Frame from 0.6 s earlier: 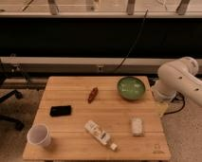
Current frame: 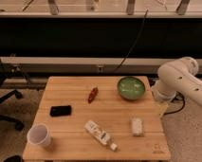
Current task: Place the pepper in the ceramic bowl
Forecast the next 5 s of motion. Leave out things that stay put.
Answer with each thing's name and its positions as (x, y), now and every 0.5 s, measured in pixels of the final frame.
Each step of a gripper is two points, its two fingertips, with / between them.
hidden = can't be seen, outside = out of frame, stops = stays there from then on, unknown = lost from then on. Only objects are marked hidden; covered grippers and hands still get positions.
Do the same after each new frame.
robot's right gripper: (156, 117)/(150, 94) (156, 117)/(150, 94) (156, 117)/(150, 94) (145, 112)/(137, 90) (137, 107)/(128, 87) (129, 105)/(119, 86) (120, 104)/(110, 85) (115, 101)/(105, 83) (109, 99)/(100, 81) (106, 97)/(97, 80) (104, 95)/(94, 79)

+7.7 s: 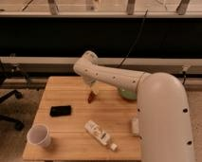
red pepper: (93, 95) (93, 95) (93, 95) (93, 95) (92, 95) (93, 94) (97, 93) (106, 90) (117, 88) (125, 87) (128, 86)
green ceramic bowl: (131, 89) (131, 89) (131, 89) (131, 89) (131, 89) (131, 89) (131, 89) (132, 88) (135, 88) (137, 88) (137, 89)
robot's right gripper: (95, 95)/(84, 81) (94, 96)/(83, 82) (94, 97)/(83, 83) (96, 101)/(86, 88) (95, 101)/(85, 91) (93, 98)/(89, 94) (97, 94)/(96, 93) (104, 92)/(103, 91) (116, 91)/(115, 90) (125, 90)/(124, 89) (128, 90)/(126, 87)

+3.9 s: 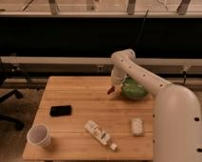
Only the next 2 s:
red pepper: (115, 88) (124, 87) (128, 86) (130, 85) (131, 85)
robot's right gripper: (113, 91)/(113, 90) (123, 90)/(122, 89) (127, 89)/(126, 88) (131, 92)/(126, 84) (133, 94)/(126, 81)

